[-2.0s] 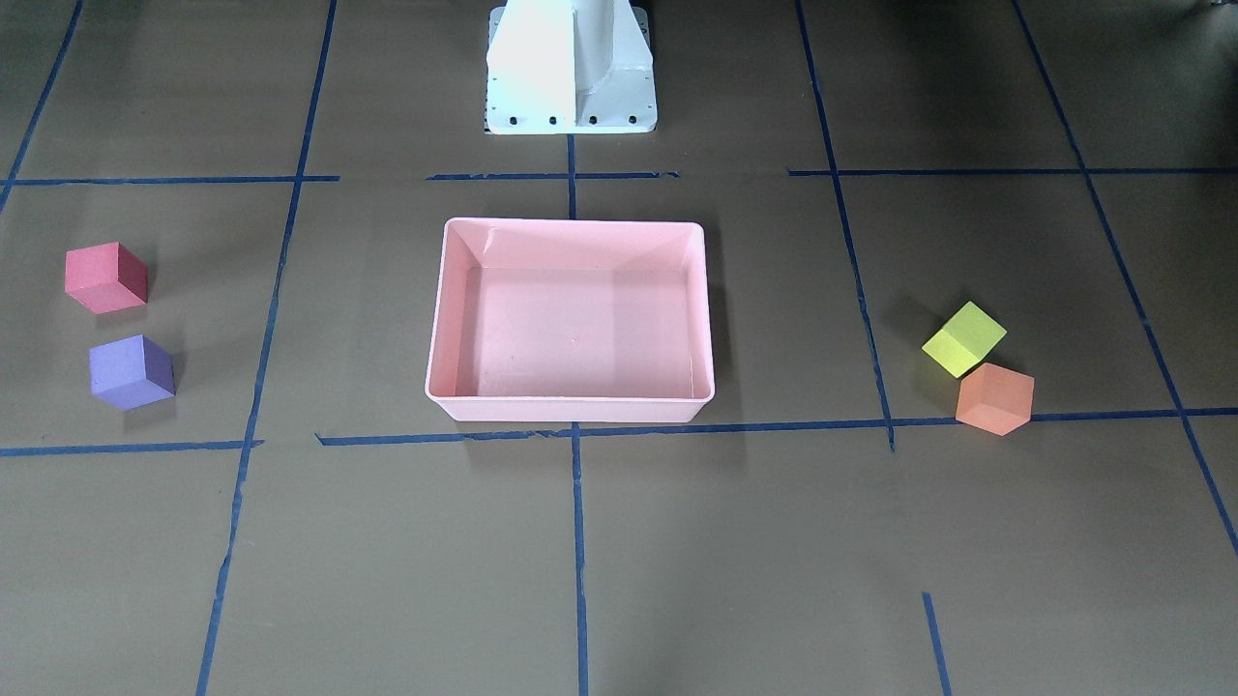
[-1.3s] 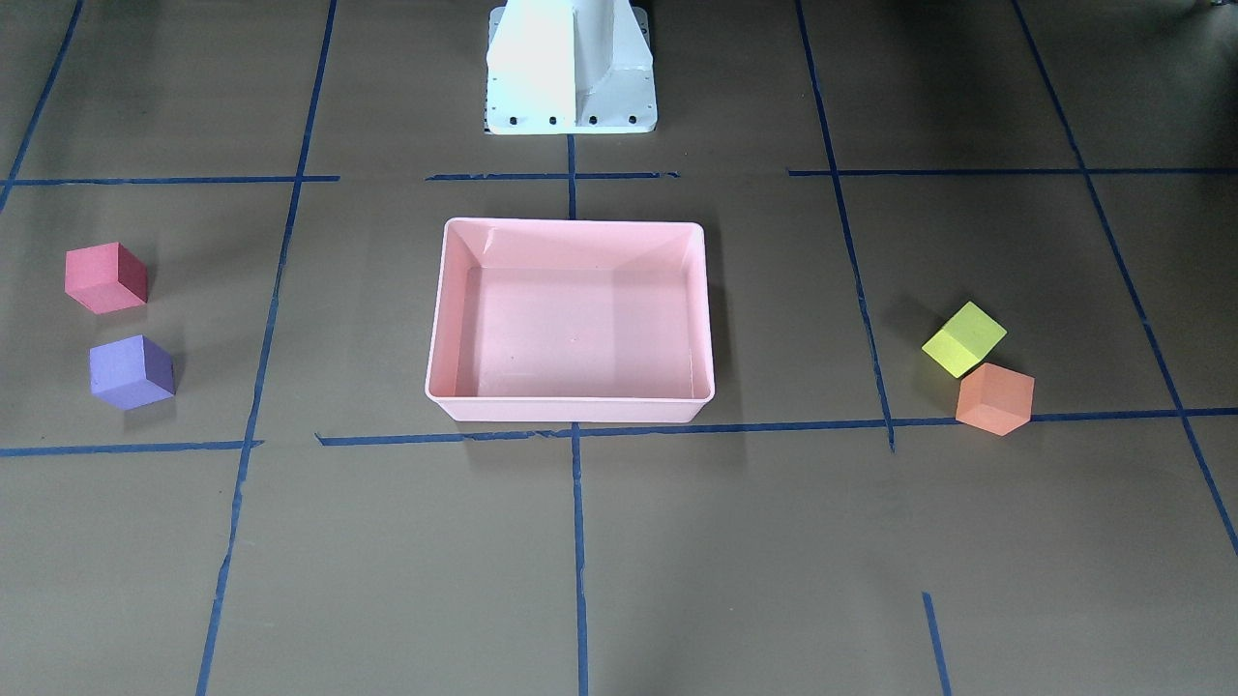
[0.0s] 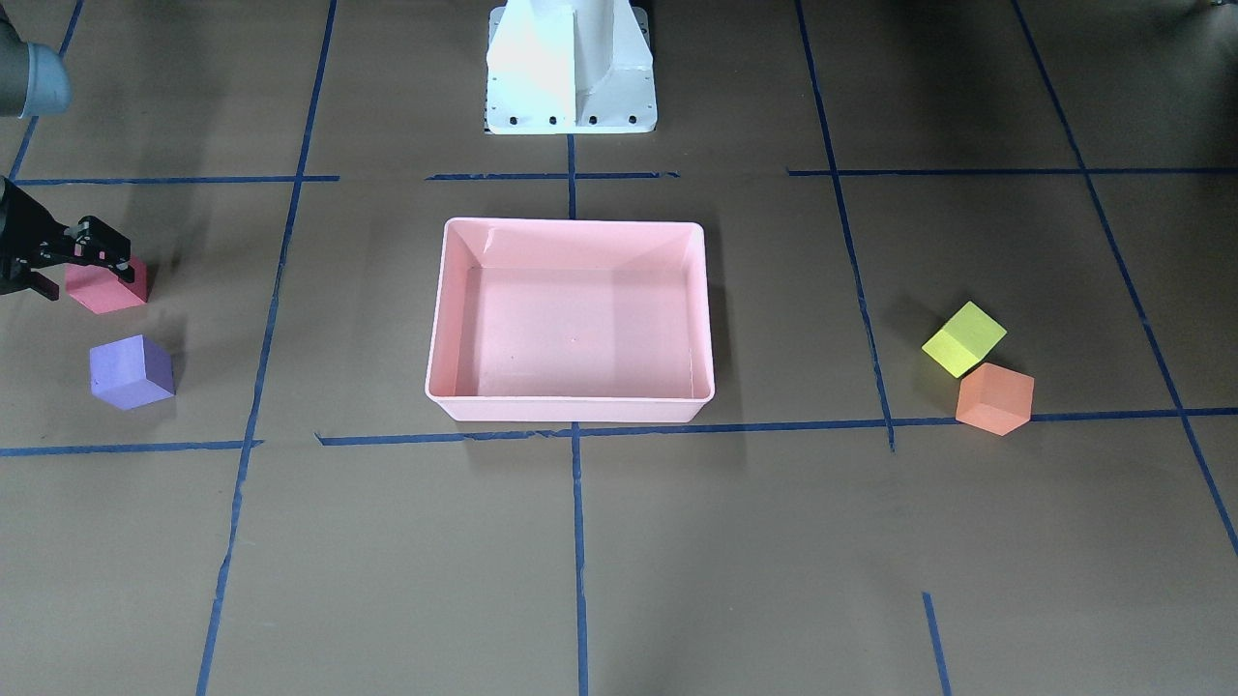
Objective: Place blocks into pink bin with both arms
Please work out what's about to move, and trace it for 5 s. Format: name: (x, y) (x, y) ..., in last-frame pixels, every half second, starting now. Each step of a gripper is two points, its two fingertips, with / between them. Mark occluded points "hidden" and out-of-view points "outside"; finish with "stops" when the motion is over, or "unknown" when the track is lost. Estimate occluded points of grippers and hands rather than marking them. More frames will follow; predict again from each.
red block: (106, 276) (104, 279) (146, 277) (276, 268) (406, 259) (515, 269) (578, 317) (600, 333) stops
robot's left gripper: outside outside outside outside outside outside outside outside/(1195, 295) (1104, 385)/(1036, 363) (1017, 403)/(952, 386) (998, 405)/(945, 393)
robot's right gripper: (128, 280)/(58, 296) (138, 274)/(69, 289) (141, 277)/(94, 287) (216, 265)/(169, 274) (407, 258)/(356, 260) (547, 249)/(476, 244) (536, 257)/(460, 253) (420, 292)/(338, 296) (238, 322)/(147, 340) (83, 307)/outside (71, 304)/outside

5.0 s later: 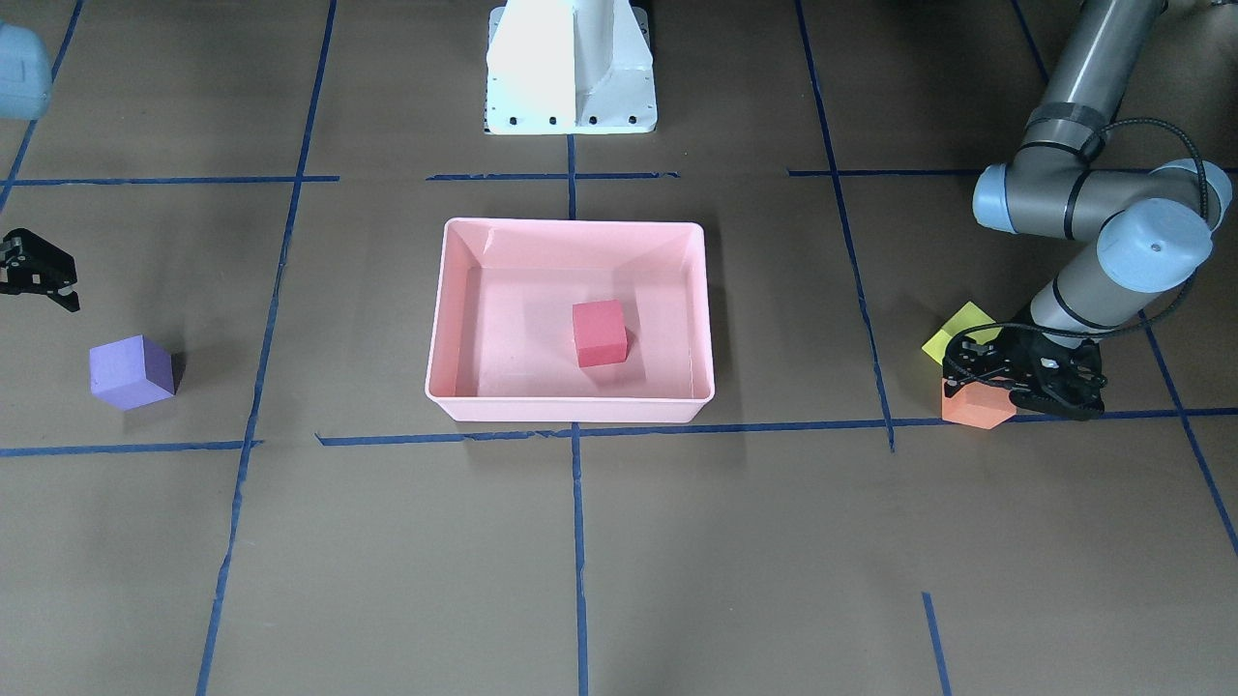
purple block: (131, 371) (131, 371) (131, 371) (131, 371) (131, 371) (131, 371) (131, 371) (138, 369) (159, 361) (180, 354) (312, 307)
orange block: (979, 394) (969, 402) (862, 359) (746, 335) (625, 321) (505, 307) stops
robot's left gripper: (998, 405)/(945, 393) (978, 412)/(933, 404) (900, 375)/(851, 373) (704, 295)/(656, 297) (588, 270)/(518, 278) (579, 270)/(504, 279) (583, 272)/(509, 281) (583, 272)/(509, 281) (584, 271)/(509, 279) (646, 258)/(572, 257) (771, 281)/(695, 267)
robot's right gripper: (71, 304)/outside (44, 296)/outside outside outside outside (82, 319)/outside (142, 350)/(65, 379) (163, 357)/(90, 383) (180, 367)/(129, 383) (229, 343)/(177, 354) (348, 299)/(295, 302)

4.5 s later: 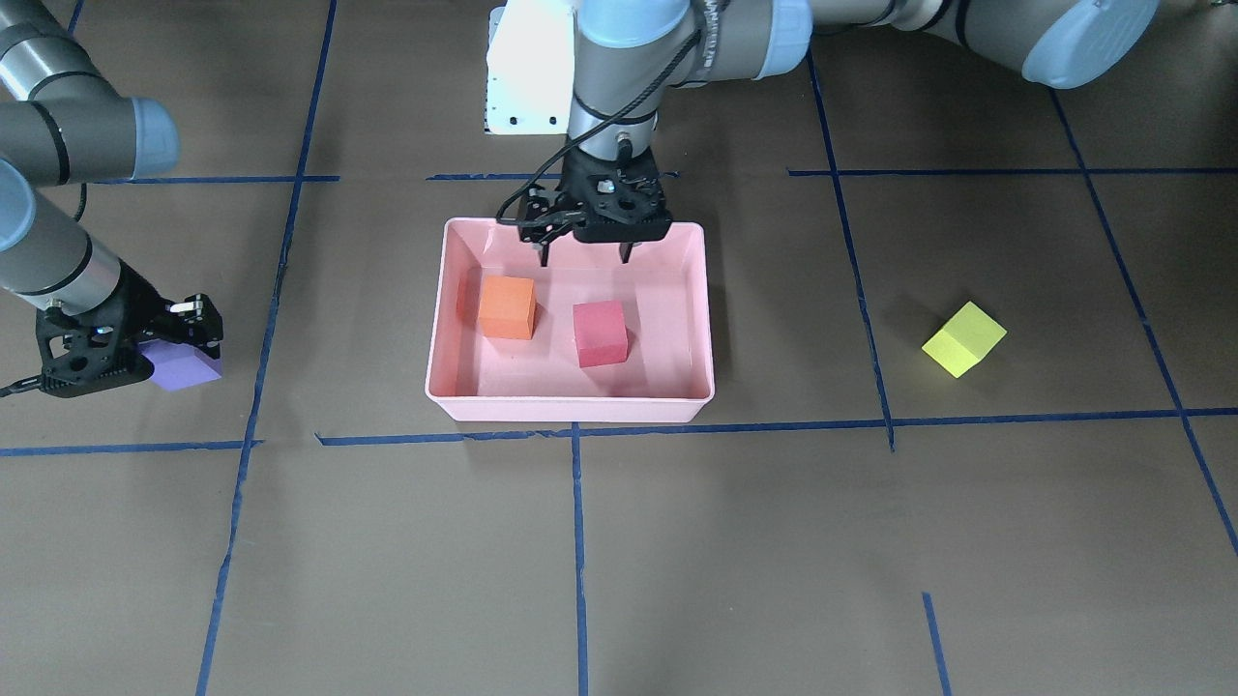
purple block: (180, 354) (312, 307) (444, 260) (538, 235) (554, 256) (571, 277) stops
yellow block: (963, 338) (963, 338) (963, 338) (963, 338) (963, 338) (963, 338) (963, 338) (963, 338) (955, 339) (931, 341) (908, 343)
robot's left gripper: (646, 258)/(572, 257) (771, 281)/(695, 267) (920, 321)/(842, 295) (1017, 329)/(938, 296) (1041, 348)/(970, 307) (1047, 379)/(983, 334) (1045, 369)/(983, 327) (1009, 359)/(952, 318) (990, 355)/(936, 315) (967, 352)/(927, 321) (938, 355)/(902, 331)
robot's right gripper: (229, 343)/(177, 354) (348, 299)/(295, 302) (504, 248)/(455, 245) (573, 231)/(516, 225) (568, 233)/(496, 228) (545, 234)/(474, 230) (539, 236)/(468, 231) (533, 238)/(462, 233) (527, 242)/(456, 236) (527, 239)/(456, 235) (507, 242)/(431, 243)

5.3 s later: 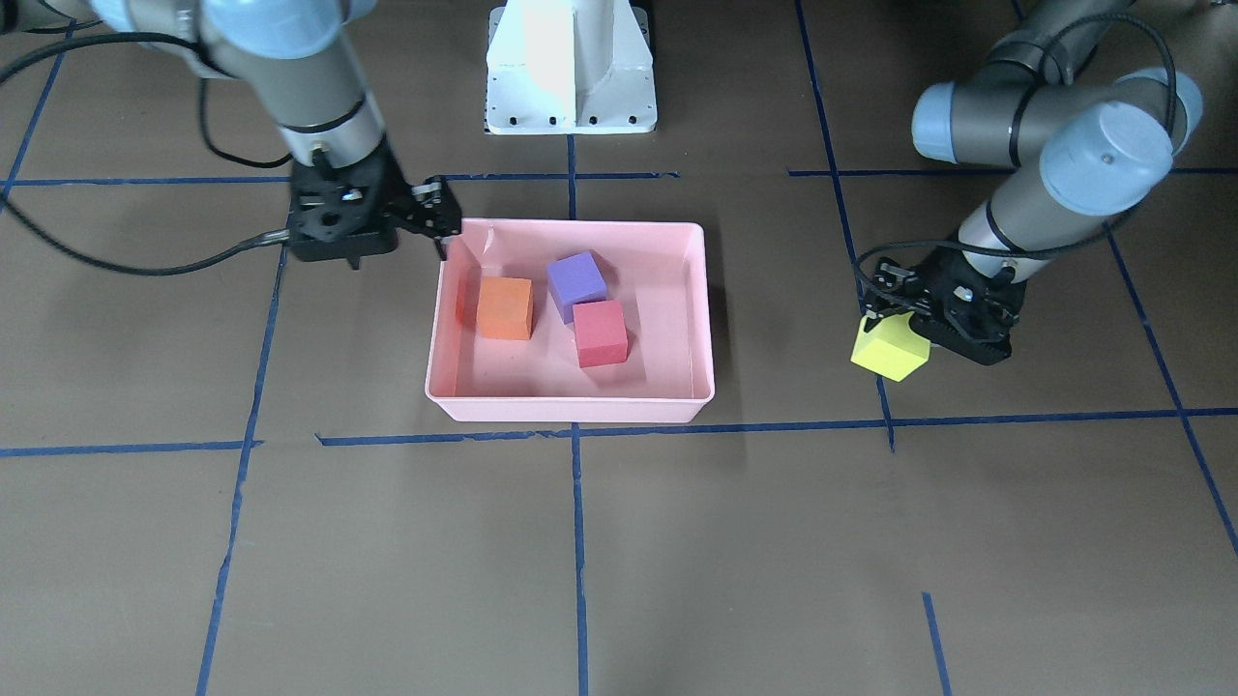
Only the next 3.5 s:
yellow block: (892, 344) (764, 309) (710, 306) (692, 318) (675, 330) stops
robot's left gripper: (906, 349)/(866, 331) (796, 312)/(751, 304) (660, 280)/(608, 278) (711, 280)/(635, 272) (856, 311)/(778, 292) (1092, 337)/(1005, 315) outside/(1197, 271) outside/(1227, 221)
robot's right gripper: (443, 255)/(363, 263) (294, 279)/(207, 298) (153, 274)/(60, 301) (72, 262)/outside outside outside outside outside

